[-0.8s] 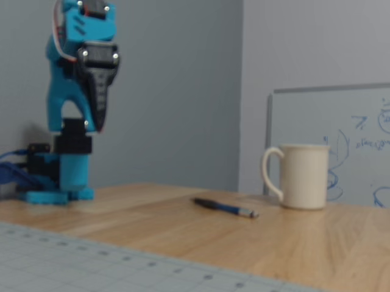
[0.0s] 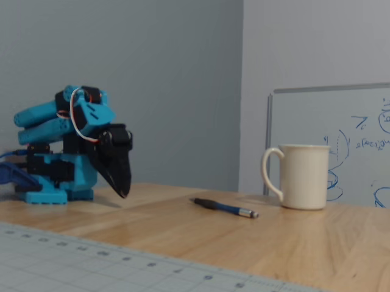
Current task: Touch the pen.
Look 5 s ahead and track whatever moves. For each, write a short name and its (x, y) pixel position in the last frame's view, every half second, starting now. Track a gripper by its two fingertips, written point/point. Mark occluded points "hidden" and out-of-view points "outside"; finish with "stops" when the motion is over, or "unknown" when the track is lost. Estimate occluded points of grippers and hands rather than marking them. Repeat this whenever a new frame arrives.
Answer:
black robot gripper: (124, 198)/(126, 196) (124, 198)/(126, 196) (124, 198)/(126, 196) (133, 167)/(135, 165) (149, 135)/(151, 133) (189, 148)/(192, 145) (200, 182)/(204, 179) (209, 199)/(213, 197) (215, 202)/(219, 199) stops

